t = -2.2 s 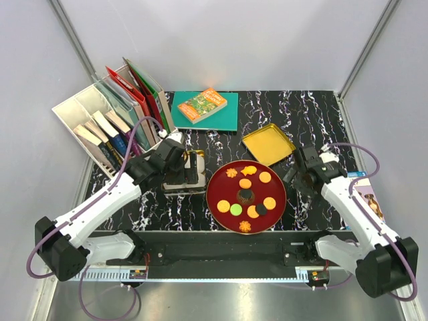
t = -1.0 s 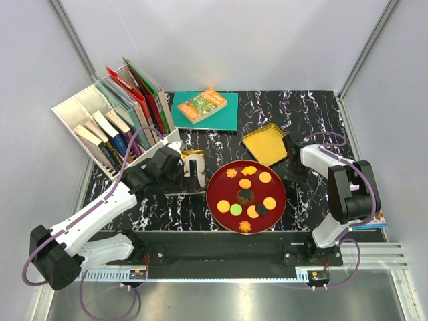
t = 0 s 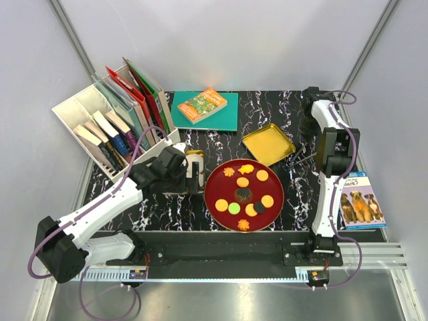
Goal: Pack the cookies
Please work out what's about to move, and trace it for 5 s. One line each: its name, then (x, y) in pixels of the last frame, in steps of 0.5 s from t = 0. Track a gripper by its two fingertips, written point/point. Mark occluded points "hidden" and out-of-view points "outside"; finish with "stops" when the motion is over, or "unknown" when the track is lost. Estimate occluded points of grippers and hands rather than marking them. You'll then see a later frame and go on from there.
metal tongs: (304, 154) (306, 156) (307, 157) (307, 157) (307, 157) (307, 157) (307, 156) (308, 158) (309, 158) (307, 156) (292, 177)
robot's right gripper: (309, 141)/(310, 141) (302, 138)/(321, 147) (301, 150)/(318, 165) (295, 153)/(309, 167) (300, 149)/(314, 162) (307, 150)/(322, 162) (307, 150)/(319, 160) (309, 154)/(315, 158) (314, 156)/(316, 158) (303, 158)/(303, 158) (284, 172)/(284, 172)

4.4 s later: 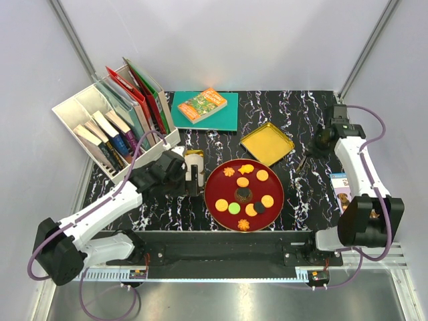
metal tongs: (309, 154) (293, 175) (280, 194) (273, 201) (268, 203) (265, 197) (263, 193) (257, 193) (255, 194) (250, 189) (239, 171)
round orange cookie: (243, 182) (243, 182) (243, 182) (243, 182) (243, 182) (243, 182) (243, 182) (243, 182) (243, 182) (240, 177) (226, 156)
robot's left gripper: (176, 190)/(199, 191) (179, 190)/(201, 190) (179, 190)/(201, 190) (172, 184)/(195, 183) (162, 187)/(185, 185) (159, 192)/(182, 189) (159, 192)/(183, 189) stops
robot's right gripper: (307, 155)/(307, 155) (281, 172)/(281, 172) (280, 197)/(280, 197) (274, 210)/(276, 210) (263, 209)/(272, 208) (260, 206)/(268, 206) (263, 195)/(271, 195) (255, 194)/(265, 194) (251, 194)/(261, 194) (251, 196)/(259, 196) (242, 179)/(250, 179)

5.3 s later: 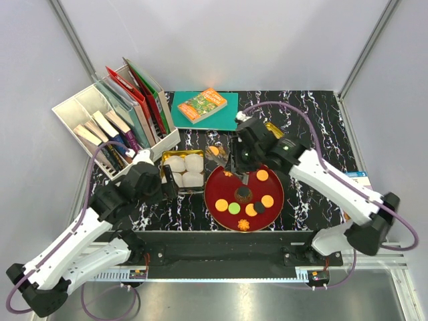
metal tongs: (227, 164) (214, 165) (206, 165) (205, 164) (210, 163) (241, 183) (257, 198) (256, 203) (255, 205) (239, 179) (213, 166)
round orange cookie: (213, 150) (201, 155) (195, 159) (194, 163) stops
black sandwich cookie: (243, 193) (243, 193) (243, 193) (243, 193) (243, 193) (243, 193) (243, 193) (243, 193) (246, 191) (226, 168) (199, 158)
robot's left gripper: (154, 192)/(178, 188) (145, 194)/(169, 187) (144, 194)/(168, 188) (144, 194)/(168, 188) (144, 194)/(168, 188) (151, 191)/(175, 185) (158, 189)/(181, 184) (158, 191)/(182, 185) (158, 191)/(182, 186) (156, 190)/(180, 185) (143, 194)/(167, 186)
robot's right gripper: (227, 169)/(235, 168) (214, 170)/(221, 169) (208, 171)/(215, 169) (204, 167)/(213, 165) (207, 165)/(217, 163) (241, 181)/(252, 179) (257, 201)/(269, 200) (252, 205)/(263, 204) (254, 207)/(262, 207) (239, 180)/(246, 179) (212, 167)/(219, 166)

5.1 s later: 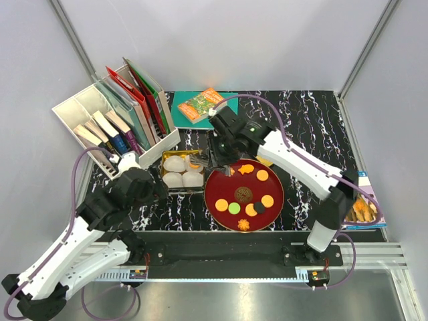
metal tongs: (210, 165) (191, 161) (188, 162) (200, 164) (227, 173) (237, 200) (236, 212) (235, 212) (235, 210) (233, 211) (230, 205)
black sandwich cookie: (196, 158) (178, 159) (177, 164) stops
round orange cookie: (221, 205) (221, 205) (221, 205) (221, 205) (221, 205) (221, 205) (221, 205) (221, 202) (221, 202) (221, 202) (216, 195)
robot's left gripper: (142, 194)/(166, 186) (139, 196)/(163, 188) (140, 197)/(164, 188) (140, 196)/(164, 188) (147, 193)/(171, 186) (157, 190)/(181, 185) stops
robot's right gripper: (211, 167)/(218, 166) (195, 164)/(201, 162) (190, 166)/(199, 164) (189, 165)/(199, 162) (227, 176)/(238, 174) (243, 209)/(253, 207) (235, 217)/(245, 214) (233, 217)/(244, 214) stops

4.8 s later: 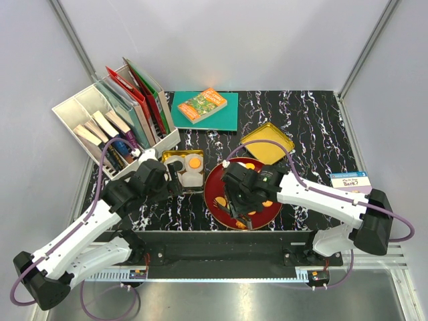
metal tongs: (233, 212) (226, 196) (214, 184) (192, 179) (182, 178) (182, 180) (203, 185) (248, 196) (252, 209) (246, 213) (244, 216)
round orange cookie: (220, 202) (211, 186) (200, 177) (181, 174) (171, 173) (172, 178) (172, 181) (172, 181) hidden hidden hidden
robot's left gripper: (158, 192)/(181, 187) (158, 192)/(181, 187) (151, 189)/(174, 183) (146, 193)/(169, 186) (141, 195)/(166, 188) (141, 195)/(166, 188) (142, 195)/(166, 188) (157, 189)/(181, 183) (165, 187)/(189, 182) stops
robot's right gripper: (233, 215)/(241, 213) (229, 201)/(237, 198) (214, 189)/(221, 185) (194, 182)/(201, 178) (184, 183)/(190, 179) (182, 183)/(192, 177) (205, 186)/(216, 180) (250, 200)/(262, 197) (254, 212)/(266, 210) (242, 217)/(254, 214) (241, 221)/(253, 217)

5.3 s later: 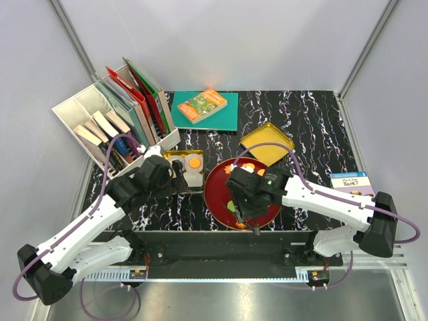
metal tongs: (243, 217) (246, 219) (247, 218) (233, 197) (220, 186) (213, 181) (205, 177) (222, 166) (272, 141) (322, 131) (315, 149)
green sandwich cookie: (233, 206) (233, 206) (234, 207) (219, 185) (206, 176) (199, 173) (196, 179) stops
robot's left gripper: (163, 189)/(186, 184) (163, 189)/(186, 184) (163, 189)/(186, 184) (162, 189)/(185, 183) (153, 191)/(176, 185) (149, 193)/(173, 187) (148, 194)/(172, 187) (148, 194)/(172, 188) (153, 192)/(177, 186) (158, 191)/(181, 186) (157, 190)/(181, 186)
robot's right gripper: (240, 221)/(252, 217) (245, 223)/(255, 219) (246, 221)/(254, 219) (234, 201)/(241, 198) (219, 189)/(225, 185) (210, 181)/(216, 178) (206, 185)/(215, 179) (210, 179)/(219, 174) (275, 140)/(278, 141) (319, 139)/(321, 140) (314, 152)/(317, 153)

